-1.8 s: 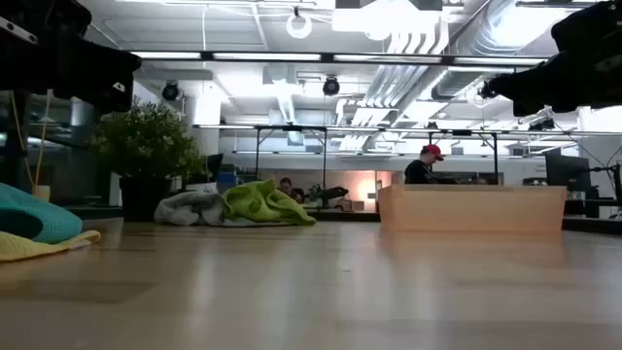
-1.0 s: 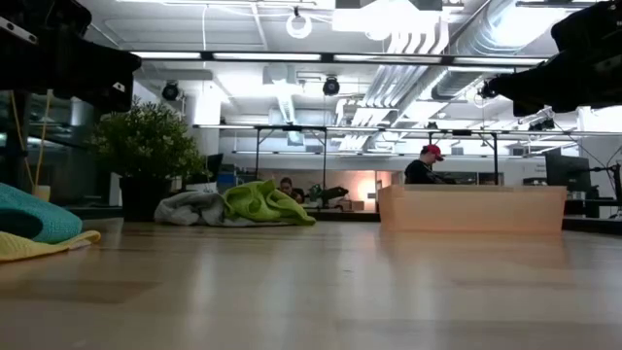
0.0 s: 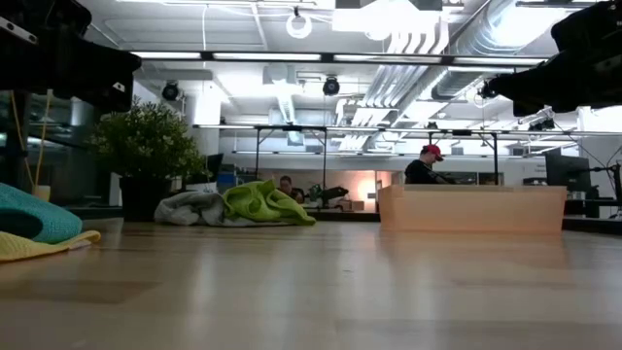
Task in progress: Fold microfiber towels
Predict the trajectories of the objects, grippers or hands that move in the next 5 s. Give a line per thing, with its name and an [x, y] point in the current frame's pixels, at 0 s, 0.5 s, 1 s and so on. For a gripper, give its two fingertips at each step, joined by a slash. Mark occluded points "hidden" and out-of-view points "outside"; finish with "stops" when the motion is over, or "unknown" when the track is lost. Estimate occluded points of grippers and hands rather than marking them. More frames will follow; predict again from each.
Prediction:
robot's left gripper: [138, 61]/[138, 61] [138, 61]/[138, 61] [138, 61]/[138, 61] [138, 61]/[138, 61] [138, 61]/[138, 61] [138, 61]/[138, 61] outside outside outside [214, 2]/[214, 2] [214, 2]/[214, 2]
robot's right gripper: [490, 87]/[490, 87] [490, 87]/[490, 87] [490, 87]/[490, 87] [490, 87]/[490, 87] outside outside outside outside outside outside outside

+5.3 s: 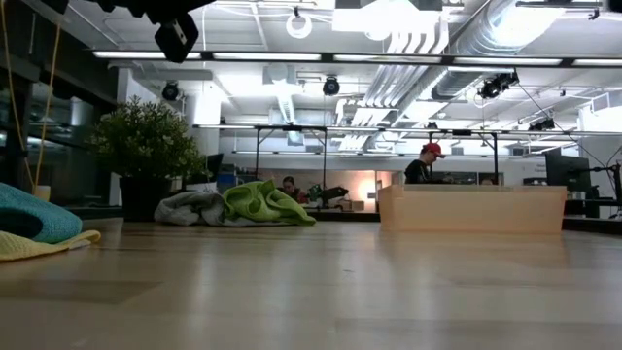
yellow microfiber towel: hidden hidden hidden hidden hidden [595, 124] [430, 165] [416, 178] [426, 179] [424, 179] [414, 177]
robot's left gripper: outside outside outside [216, 4]/[216, 4] [216, 4]/[216, 4] outside outside [303, 109]/[302, 93] [343, 147]/[332, 136] [329, 164]/[320, 160] [289, 147]/[289, 147]
robot's right gripper: outside outside outside outside outside outside outside outside outside outside [432, 15]/[432, 15]

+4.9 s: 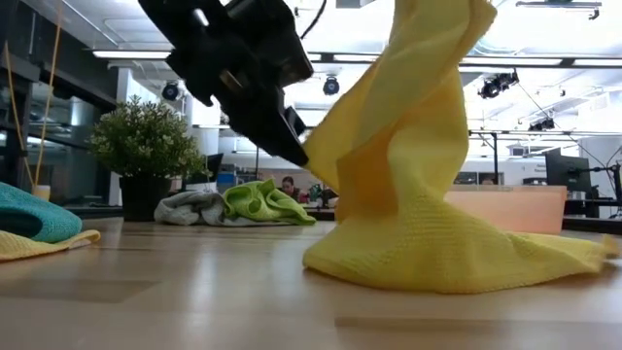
yellow microfiber towel: [422, 179] [381, 177] [330, 196] [313, 202] [313, 202] [313, 202] [307, 198] [262, 126] [319, 105] [321, 123] [323, 142]
robot's left gripper: [303, 160]/[303, 160] [244, 94]/[244, 94] [234, 100]/[234, 100] [232, 101]/[232, 101] [234, 101]/[234, 101] [235, 101]/[235, 101] [219, 89]/[219, 89] outside outside outside outside
robot's right gripper: outside [438, 91]/[438, 92] [499, 110]/[492, 122] [416, 196]/[432, 213] [393, 221]/[414, 238] [402, 230]/[415, 239] [406, 213]/[406, 213] [409, 46]/[409, 46] outside outside outside

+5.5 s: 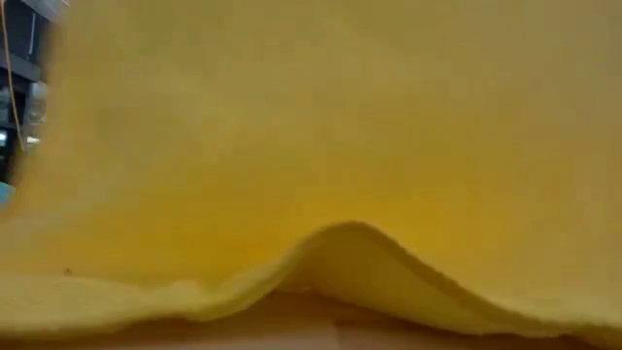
yellow microfiber towel: [326, 160] [339, 198] [352, 236] [355, 235] [367, 230] [374, 222] [374, 215] [374, 211] [374, 210] [374, 208] [378, 218]
robot's left gripper: outside [205, 86]/[205, 86] [227, 165]/[227, 165] [227, 184]/[227, 184] [232, 169]/[232, 169] [217, 158]/[217, 158] [174, 135]/[174, 135] [136, 122]/[136, 122] [118, 171]/[118, 171] [103, 173]/[103, 173] [88, 170]/[88, 170]
robot's right gripper: outside outside [600, 147]/[600, 147] [550, 167]/[550, 167] [523, 163]/[523, 163] [569, 151]/[569, 151] outside outside outside outside outside

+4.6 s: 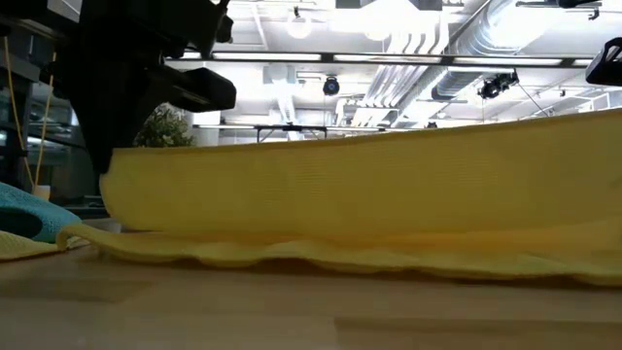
yellow microfiber towel: [374, 208] [379, 221] [384, 233] [373, 239] [360, 247] [360, 247] [360, 247] [361, 248] [367, 248] stops
robot's left gripper: [103, 173]/[103, 173] [88, 170]/[87, 170] [103, 172]/[68, 164] [108, 173]/[65, 163] [140, 173]/[111, 165] [192, 152]/[182, 147] [196, 186]/[174, 181] [194, 216]/[166, 214] [190, 235]/[171, 237] [179, 236]/[173, 236] [179, 236]/[176, 236]
robot's right gripper: outside outside outside outside outside outside outside outside outside outside outside/[620, 257]

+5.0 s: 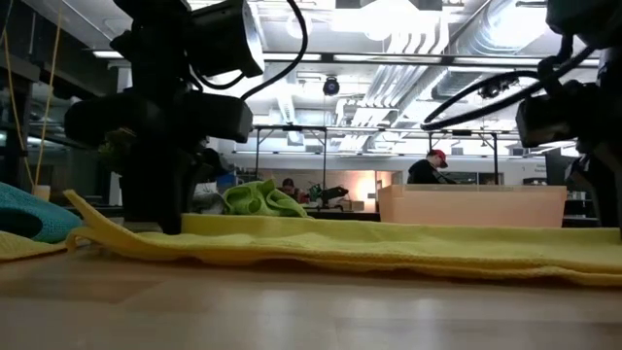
yellow microfiber towel: [367, 248] [379, 239] [394, 229] [389, 218] [396, 212] [403, 206] [412, 203] [410, 210] [408, 216] [404, 227] [400, 237]
robot's left gripper: [179, 236]/[176, 236] [208, 230]/[208, 230] [220, 224]/[220, 224] [217, 197]/[217, 197] [210, 187]/[210, 187] [203, 184]/[203, 184] [197, 186]/[197, 186] [192, 189]/[192, 189] [188, 190]/[187, 191] [173, 189]/[152, 194] [213, 153]/[189, 150]
robot's right gripper: outside/[620, 257] [583, 247]/[583, 247] [525, 220]/[525, 219] [515, 187]/[515, 187] [555, 185]/[555, 185] [588, 180]/[588, 180] outside outside outside outside outside

